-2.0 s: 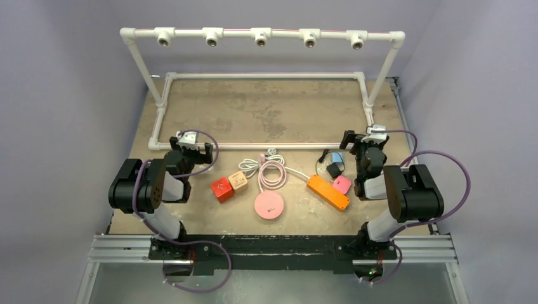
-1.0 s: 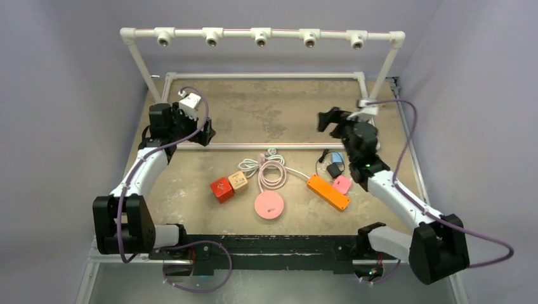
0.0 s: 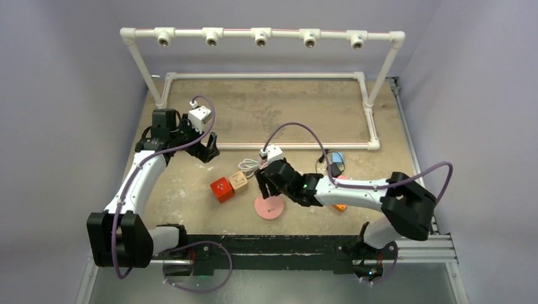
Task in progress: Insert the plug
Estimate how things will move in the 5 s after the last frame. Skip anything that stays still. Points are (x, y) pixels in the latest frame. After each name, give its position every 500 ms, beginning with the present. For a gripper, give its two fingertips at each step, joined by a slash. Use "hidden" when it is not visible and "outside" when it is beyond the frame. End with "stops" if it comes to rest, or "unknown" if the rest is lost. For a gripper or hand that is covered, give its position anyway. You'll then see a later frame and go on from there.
round pink power socket: (269, 205) (269, 205) (260, 185) (256, 171) (251, 160) (246, 154) (238, 176) (239, 197) (233, 205) (229, 208) (229, 208)
robot's left gripper: (202, 140)/(219, 152) (201, 141)/(218, 153) (209, 135)/(225, 146) (227, 145)/(240, 157) (236, 152)/(246, 161) (241, 156)/(244, 161) (234, 175)/(236, 182) (242, 199)/(240, 205) (233, 206)/(229, 211) (227, 202)/(212, 217) (230, 181)/(225, 206)
robot's right gripper: (260, 186)/(275, 179) (257, 183)/(261, 181) (252, 158)/(252, 158) (255, 145)/(256, 145) (251, 122)/(252, 122) (253, 133)/(259, 131) (273, 170)/(287, 162) (273, 179)/(290, 172) (271, 185)/(288, 178) (274, 190)/(292, 184) (270, 168)/(288, 160)

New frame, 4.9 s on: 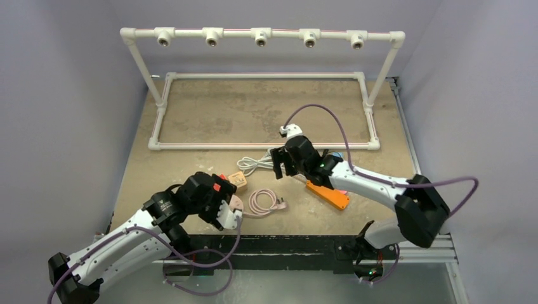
orange power strip: (328, 192) (328, 192) (327, 192) (324, 193) (291, 179) (260, 174) (258, 178) (267, 183) (286, 184) (302, 195) (307, 192)
robot's left gripper: (229, 184)/(222, 208) (232, 169)/(238, 196) (233, 167)/(240, 194) (235, 160)/(245, 186) (240, 154)/(254, 178) (245, 154)/(261, 174) (258, 163)/(263, 187) (267, 167)/(266, 181) (282, 182)/(280, 187) (299, 192)/(298, 197) (303, 188)/(302, 196)
robot's right gripper: (274, 168)/(293, 162) (257, 170)/(268, 155) (251, 169)/(258, 157) (253, 156)/(253, 155) (260, 91)/(260, 91) (270, 112)/(271, 112) (301, 121)/(301, 121) (325, 142)/(326, 142) (356, 156)/(356, 157) (371, 166)/(375, 169) (365, 161)/(378, 174)

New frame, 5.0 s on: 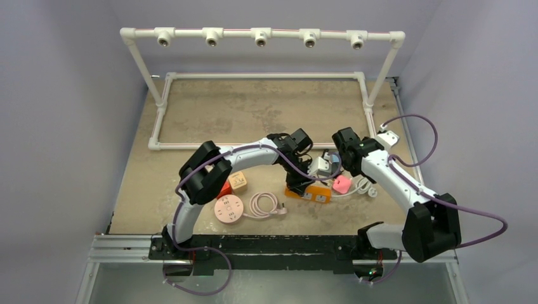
orange power strip: (308, 192) (303, 186) (300, 183) (304, 193) (309, 203) stops
small pink square adapter: (341, 184) (341, 184) (341, 184) (341, 185) (340, 185) (335, 182) (329, 179) (326, 176) stops
black power adapter: (334, 170) (334, 170) (334, 170) (334, 170) (334, 170) hidden hidden hidden (321, 160) stops
robot's left gripper: (303, 189)/(303, 196) (288, 170)/(292, 186) (289, 163)/(291, 183) (292, 185)/(291, 196) (300, 200)/(298, 210) (301, 188)/(302, 209) (265, 147)/(271, 167) (239, 146)/(249, 166) (229, 149)/(239, 168) (218, 162)/(225, 183) (211, 170)/(219, 191)
robot's right gripper: (366, 162)/(379, 175) (350, 161)/(365, 173) (343, 157)/(360, 166) (338, 163)/(351, 171) (333, 179)/(347, 188) (332, 180)/(347, 190) (319, 166)/(334, 174) (304, 180)/(320, 183) (297, 217)/(299, 216) (297, 210)/(302, 209) (254, 213)/(257, 210)

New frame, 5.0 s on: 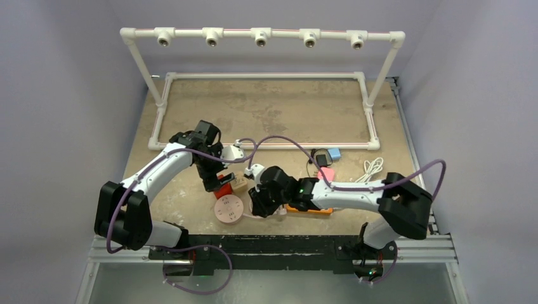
round pink power socket: (229, 208) (227, 205) (231, 203) (235, 201) stops
red cube plug adapter: (221, 186) (222, 184) (222, 183) (224, 180) (234, 162) (244, 146) (247, 150) (250, 153) (246, 150) (242, 146) (246, 138)
robot's left gripper: (211, 170)/(219, 190) (213, 168)/(222, 187) (215, 167)/(224, 187) (215, 171)/(224, 190) (220, 166)/(226, 177) (243, 145)/(246, 154) (253, 150)/(250, 153) (252, 151)/(248, 153) (249, 149)/(246, 150) (244, 144)/(241, 145) (243, 144)/(239, 145)
robot's right gripper: (253, 214)/(256, 211) (250, 214)/(250, 214) (258, 190)/(258, 190) (261, 193)/(263, 192) (257, 187)/(263, 184) (258, 168)/(276, 148) (257, 166)/(273, 139) (249, 169)/(263, 140) (248, 166)/(263, 138) (233, 166)/(251, 141) (235, 154)/(249, 139)

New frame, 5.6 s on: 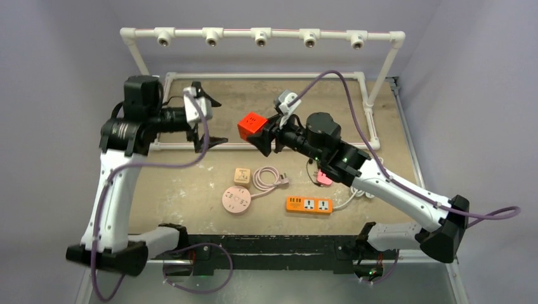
red cube plug adapter: (252, 127) (240, 136) (231, 136) (232, 133) (235, 130) (238, 131) stops
robot's left gripper: (223, 108)/(228, 139) (220, 122)/(223, 153) (228, 129)/(227, 160) (233, 127)/(235, 145) (237, 124)/(240, 141) (239, 125)/(243, 143) (240, 125)/(244, 142) (240, 125)/(245, 141) (237, 122)/(243, 138) (237, 121)/(243, 137) (235, 118)/(245, 140)
robot's right gripper: (248, 136)/(260, 123) (243, 146)/(252, 137) (230, 140)/(237, 133) (228, 134)/(235, 129) (230, 129)/(239, 125) (233, 131)/(242, 128) (233, 131)/(243, 128) (233, 131)/(244, 128) (232, 135)/(246, 131) (232, 132)/(245, 129) (234, 130)/(244, 128)

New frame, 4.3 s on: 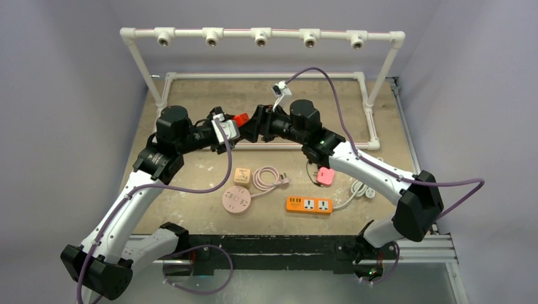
red cube plug adapter: (240, 126) (240, 128) (250, 137) (260, 170) (253, 196) (248, 199) (242, 201) stops
robot's left gripper: (237, 121)/(243, 137) (237, 120)/(243, 136) (230, 121)/(243, 145) (225, 152)/(236, 174) (219, 162)/(230, 182) (218, 164)/(230, 183) (215, 169)/(227, 186) (211, 167)/(224, 183) (209, 163)/(224, 178) stops
robot's right gripper: (235, 131)/(246, 129) (234, 129)/(243, 128) (246, 140)/(258, 135) (258, 182)/(269, 173) (249, 202)/(259, 191) (248, 202)/(258, 190) (240, 207)/(248, 193) stops

